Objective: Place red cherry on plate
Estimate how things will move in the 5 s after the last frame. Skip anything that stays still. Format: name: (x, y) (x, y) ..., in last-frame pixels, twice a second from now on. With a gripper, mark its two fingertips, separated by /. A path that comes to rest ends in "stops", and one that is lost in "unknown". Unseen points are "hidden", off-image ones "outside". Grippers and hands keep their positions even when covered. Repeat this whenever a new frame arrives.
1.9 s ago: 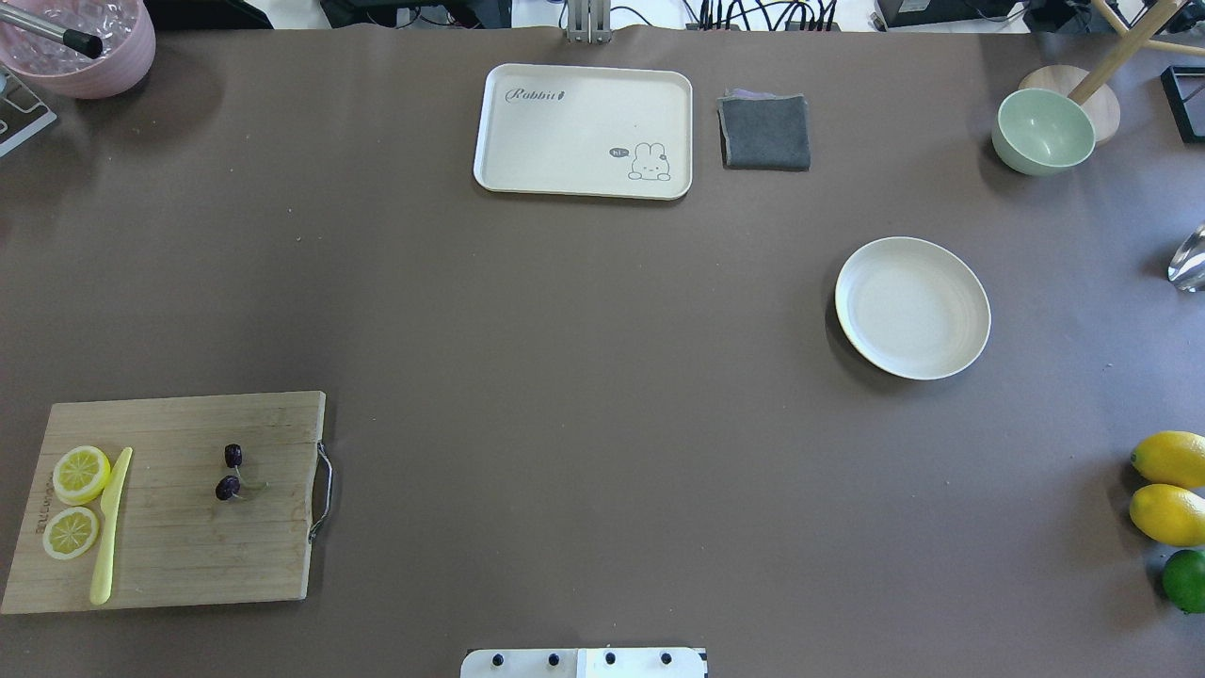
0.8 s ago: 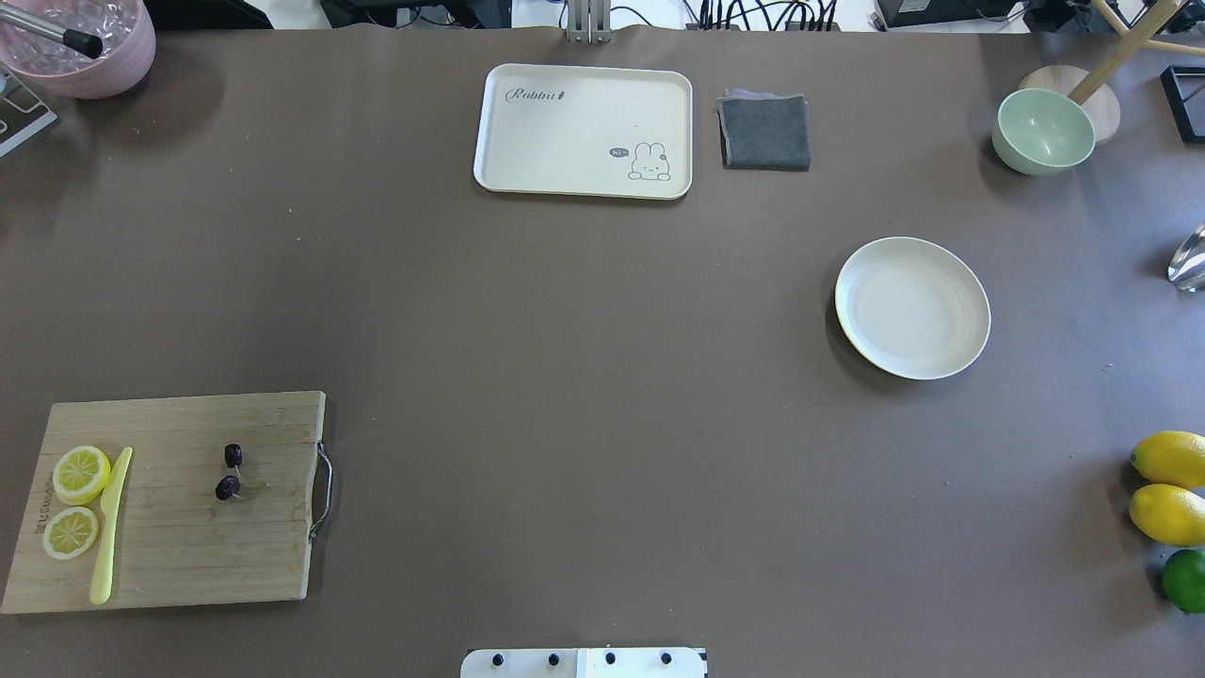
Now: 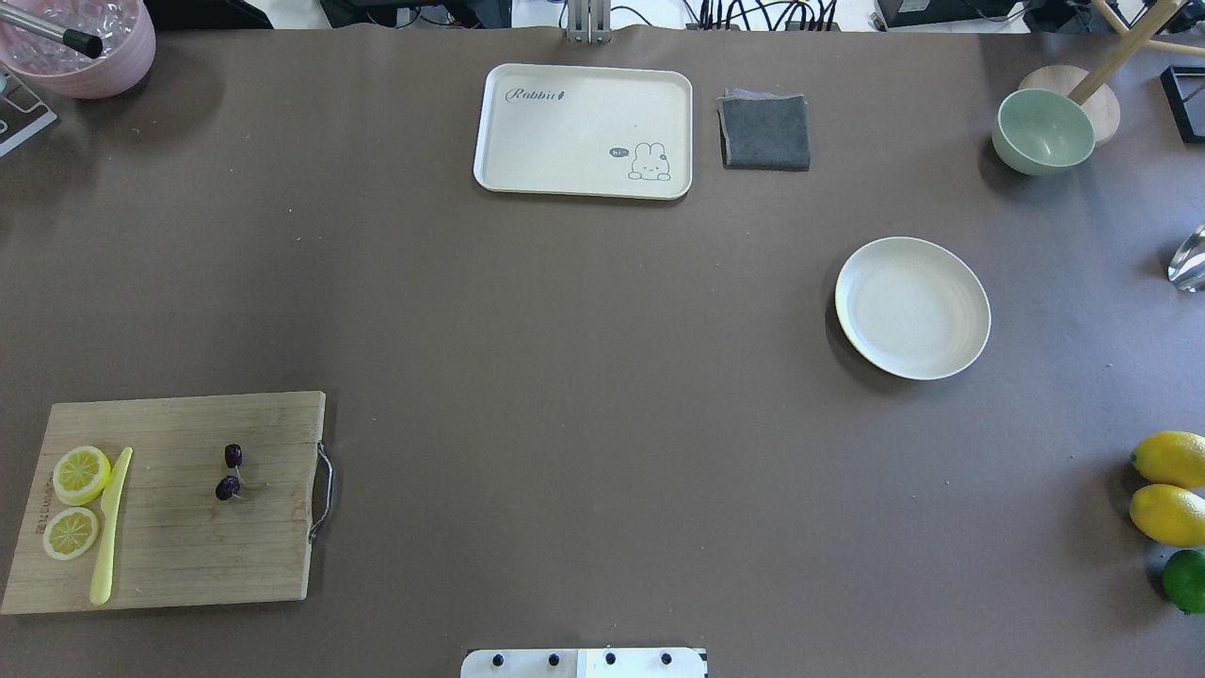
round white plate: (913, 307) (913, 307) (913, 307) (913, 307) (887, 309) (764, 288) (634, 314) (530, 365) (528, 375) stops
robot's left gripper: outside outside outside outside outside outside outside outside outside outside (3, 260)/(62, 257)
robot's right gripper: outside (1042, 269)/(1109, 263) (971, 309)/(1024, 312) (961, 316)/(993, 321) (949, 305)/(953, 306) (842, 286)/(845, 287) (675, 325)/(678, 326) (612, 377)/(615, 378) (603, 373)/(622, 379) (618, 308)/(685, 325) (786, 226)/(862, 235)

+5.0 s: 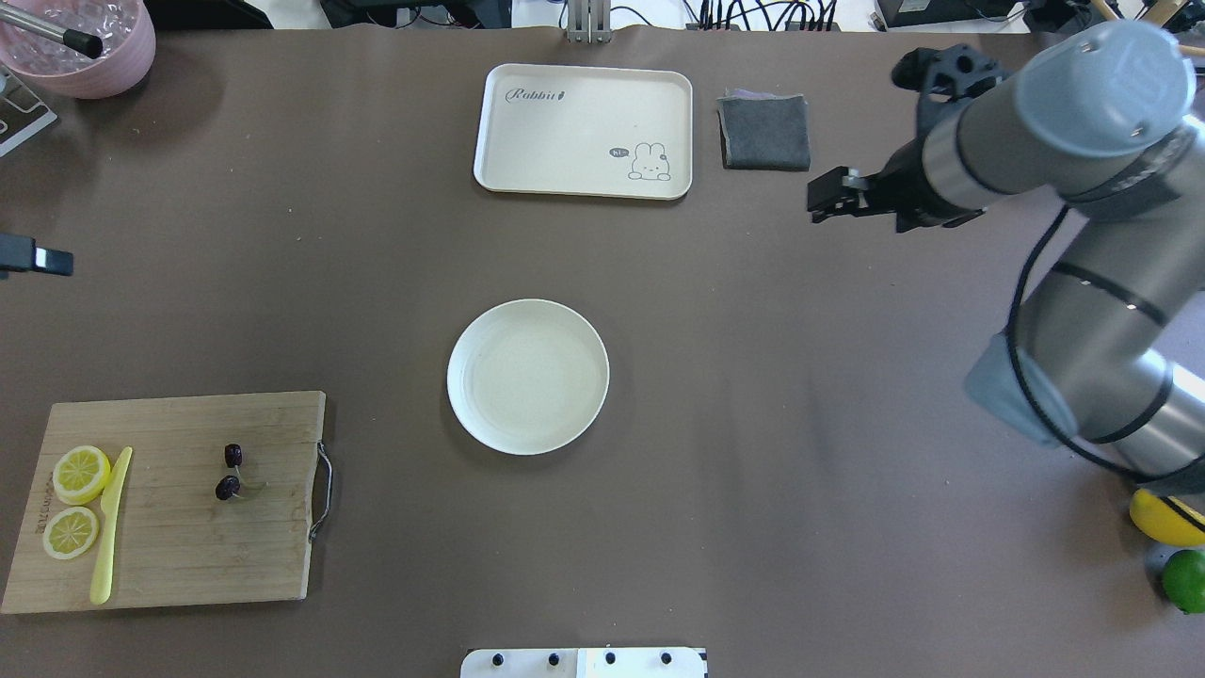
pair of dark red cherries: (232, 473) (232, 473) (232, 473) (232, 473) (232, 473) (233, 469) (235, 465) (302, 438) (436, 380) (507, 361) (516, 363)
robot's left gripper: (10, 268)/(70, 266) (111, 372)/(173, 376) (172, 443)/(222, 452) (199, 473)/(229, 480) (211, 486)/(236, 493) (214, 488)/(234, 493) (225, 483)/(228, 484) (283, 451)/(285, 452) (426, 392)/(428, 392) (505, 346)/(509, 346) (472, 345)/(531, 341)
robot's right gripper: (800, 222)/(876, 231) (992, 207)/(1072, 203) (1064, 218)/(1146, 210) (1073, 220)/(1156, 212) (1074, 220)/(1156, 212) (1074, 219)/(1157, 211) (1076, 218)/(1159, 211) (1083, 218)/(1167, 211) (1099, 221)/(1183, 215) (1101, 221)/(1186, 216) (1111, 228)/(1196, 223)

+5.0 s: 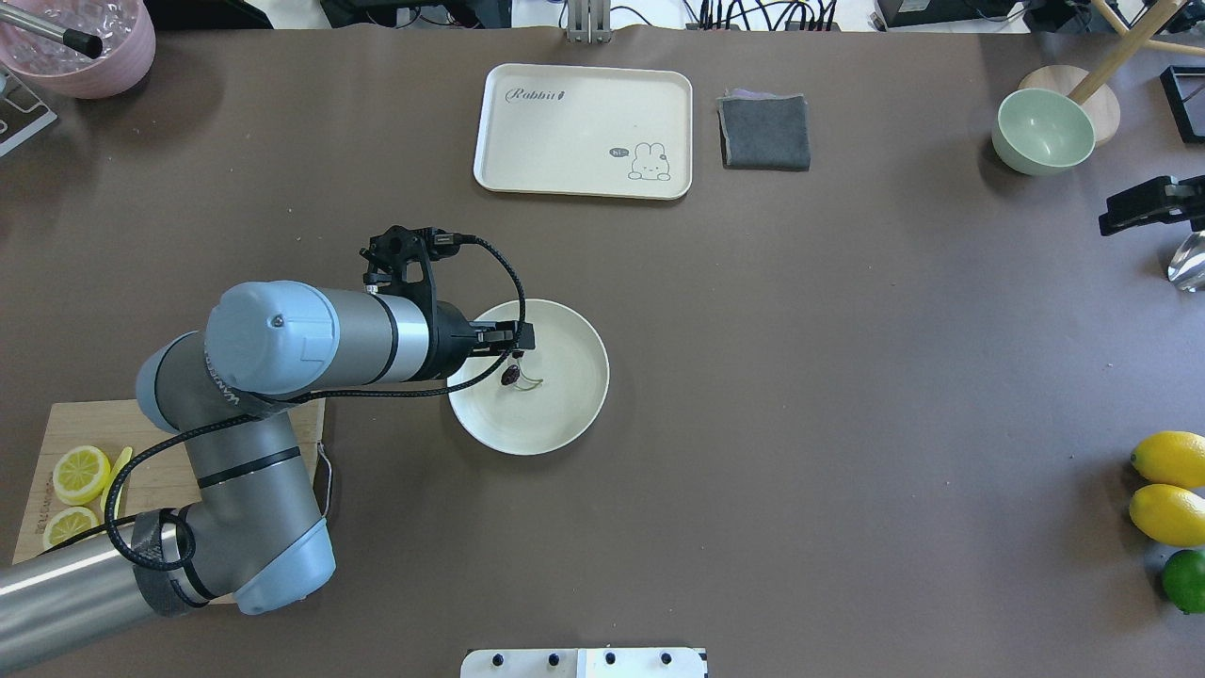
robot's left gripper: (469, 344)/(530, 339) (354, 279)/(432, 277) (32, 179)/(118, 199) outside outside outside stops
robot's right gripper: (1112, 229)/(1197, 224) (1139, 267)/outside outside outside outside outside outside outside outside stops

